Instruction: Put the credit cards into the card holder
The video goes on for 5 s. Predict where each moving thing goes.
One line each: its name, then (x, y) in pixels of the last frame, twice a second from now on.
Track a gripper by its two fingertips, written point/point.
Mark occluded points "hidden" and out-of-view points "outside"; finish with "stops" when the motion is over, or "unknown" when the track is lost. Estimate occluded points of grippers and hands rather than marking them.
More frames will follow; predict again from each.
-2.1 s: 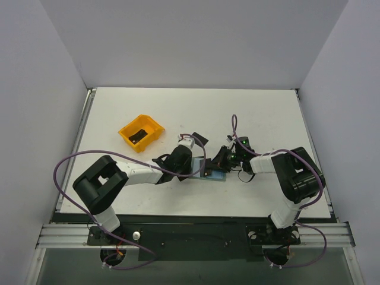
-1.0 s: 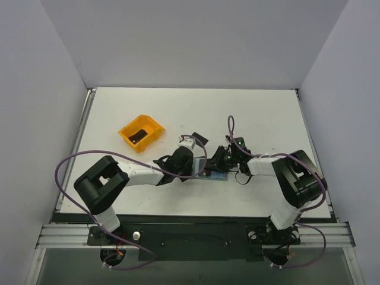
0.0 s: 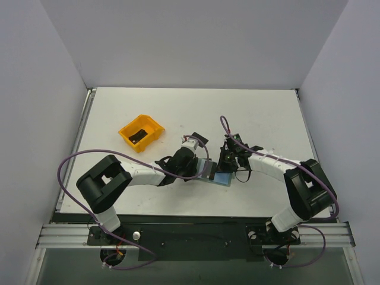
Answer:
light blue card holder: (213, 172) (214, 173) (214, 171) (218, 176) (221, 181) (220, 182) (221, 182) stops
black credit card: (210, 170) (207, 170) (205, 170) (209, 174) (211, 177) (211, 178) (213, 176) (216, 176) stops
robot's left gripper: (196, 170)/(196, 171) (196, 171)/(197, 171) (196, 171)/(197, 172) (199, 174)/(199, 174) (202, 179)/(203, 179) (199, 176)/(200, 176) (194, 173)/(194, 173) (191, 175)/(191, 175) (185, 180)/(185, 180) (180, 183)/(180, 183) (187, 180)/(187, 180)
robot's right gripper: (216, 171)/(216, 171) (214, 171)/(214, 171) (210, 169)/(210, 169) (217, 163)/(221, 164) (217, 169)/(221, 171) (217, 180)/(220, 181) (222, 181)/(224, 181) (229, 179)/(231, 180) (212, 160)/(216, 161) (195, 166)/(197, 166) (196, 169)/(198, 169)

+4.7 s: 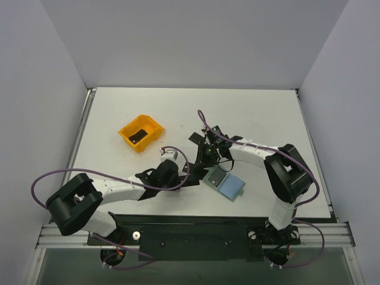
black credit card: (191, 180) (194, 178) (197, 178) (197, 178) (197, 178) (197, 178) (197, 175) (196, 174) (196, 174) (195, 176) (191, 186)
black credit card: (193, 169) (198, 167) (201, 164) (203, 162) (203, 162) (203, 162) (203, 162) (203, 162) (203, 162) (203, 162) hidden
robot's left gripper: (180, 183)/(180, 183) (188, 180)/(188, 180) (184, 184)/(185, 184) (177, 185)/(177, 185) (193, 174)/(195, 174) (193, 176)/(195, 176) (190, 186)/(191, 186) (174, 190)/(177, 190) stops
robot's right gripper: (195, 167)/(197, 167) (197, 168)/(198, 168) (201, 161)/(203, 161) (206, 160)/(208, 160) (209, 159)/(212, 159) (213, 161)/(216, 161) (205, 164)/(208, 164) (195, 173)/(198, 173) (193, 167)/(196, 166) (195, 168)/(198, 167) (189, 180)/(192, 179)

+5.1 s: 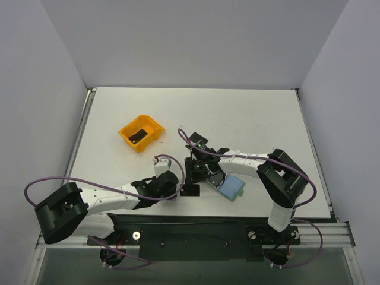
black credit card: (190, 190) (191, 199) (192, 205) (189, 208) (186, 210) (186, 211) (186, 211) (186, 211) (185, 213) stops
robot's left gripper: (172, 190)/(175, 190) (173, 190)/(176, 189) (174, 189)/(176, 189) (174, 189)/(177, 189) (175, 189)/(178, 188) (181, 192)/(183, 192) (184, 197)/(187, 197) (182, 198)/(184, 198) (183, 201)/(186, 202) (180, 203)/(183, 204) (169, 197)/(174, 197)
robot's right gripper: (186, 184)/(189, 183) (187, 194)/(189, 194) (194, 199)/(197, 198) (194, 207)/(197, 206) (190, 214)/(193, 213) (199, 212)/(204, 211) (192, 215)/(199, 217) (192, 220)/(200, 222) (189, 218)/(194, 221) (192, 217)/(192, 217) (193, 212)/(196, 213)

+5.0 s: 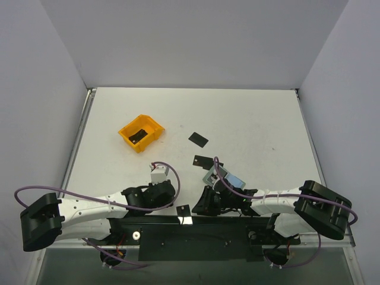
black credit card: (185, 215) (184, 215) (184, 215) (185, 214) (189, 210) (197, 195) (199, 177) (196, 176) (195, 176) (193, 175) (205, 165)
robot's left gripper: (169, 197)/(174, 197) (171, 200)/(176, 200) (172, 206)/(174, 206) (175, 217)/(175, 217) (180, 221)/(180, 221) (172, 189)/(182, 189) (176, 170)/(187, 173) (187, 170)/(193, 174) (192, 173)/(192, 173) (190, 171)/(190, 171) (181, 163)/(190, 166)
robot's right gripper: (193, 212)/(196, 213) (190, 221)/(195, 222) (185, 220)/(190, 222) (184, 220)/(188, 222) (185, 221)/(185, 221) (193, 194)/(193, 194) (193, 184)/(193, 184) (192, 186)/(192, 186) (195, 181)/(196, 180) (194, 174)/(195, 173) (198, 170)/(198, 170)

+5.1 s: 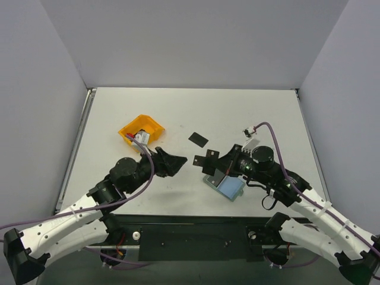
light blue card holder: (224, 182) (224, 182) (224, 182) (224, 183) (222, 187) (205, 181) (196, 180) stops
black credit card: (217, 176) (217, 176) (217, 176) (216, 177) (214, 182) (196, 179) (186, 180) stops
black credit card: (210, 162) (240, 178) (240, 178) (238, 179) (237, 178) (224, 178) (213, 179) (211, 177) stops
robot's left gripper: (176, 157)/(187, 158) (195, 171)/(204, 173) (206, 172)/(214, 175) (209, 172)/(215, 174) (212, 177)/(212, 177) (186, 180)/(186, 180) (179, 179)/(179, 179) (161, 173)/(176, 170) (189, 172)/(189, 172) (194, 178)/(194, 178) (193, 181)/(193, 181)
robot's right gripper: (212, 163)/(212, 163) (240, 179)/(240, 179) (241, 178)/(241, 178) (239, 179)/(239, 179) (238, 179)/(238, 179) (228, 179)/(228, 179) (211, 177)/(211, 177) (209, 176)/(209, 176) (214, 172)/(214, 172) (212, 173)/(212, 173) (211, 174)/(211, 174)

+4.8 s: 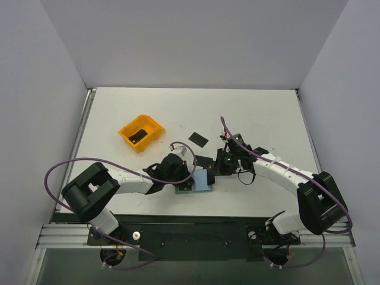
black credit card: (211, 173) (210, 177) (205, 180) (201, 179) (197, 178) (195, 178) (189, 181) (185, 183) (191, 178) stops
robot's left gripper: (193, 181)/(193, 181) (193, 181)/(193, 181) (193, 181)/(193, 181) (193, 181)/(193, 181) (190, 180)/(190, 180) (183, 181)/(184, 181) (172, 175)/(173, 175) (168, 176)/(169, 176) (170, 180)/(170, 180) (170, 182)/(170, 182) (169, 185)/(169, 185)
robot's right gripper: (211, 174)/(211, 174) (211, 178)/(211, 178) (204, 179)/(204, 179) (198, 180)/(198, 180) (195, 178)/(195, 178) (195, 178)/(195, 178) (190, 179)/(190, 179) (186, 183)/(186, 183) (193, 174)/(193, 174) (192, 176)/(192, 176) (192, 178)/(192, 178)

